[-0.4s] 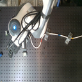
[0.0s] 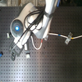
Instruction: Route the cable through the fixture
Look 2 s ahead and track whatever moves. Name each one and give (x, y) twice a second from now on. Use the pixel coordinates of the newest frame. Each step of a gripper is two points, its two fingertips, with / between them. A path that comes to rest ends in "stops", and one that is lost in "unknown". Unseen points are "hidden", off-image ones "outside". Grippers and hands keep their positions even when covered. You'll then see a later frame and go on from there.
white cable with colored tape: (48, 37) (47, 36) (47, 36) (46, 36) (46, 36)
robot's right gripper: (29, 35)/(29, 34) (28, 34)/(28, 34) (27, 33)/(28, 33) (25, 33)/(26, 33) (25, 34)/(26, 33)

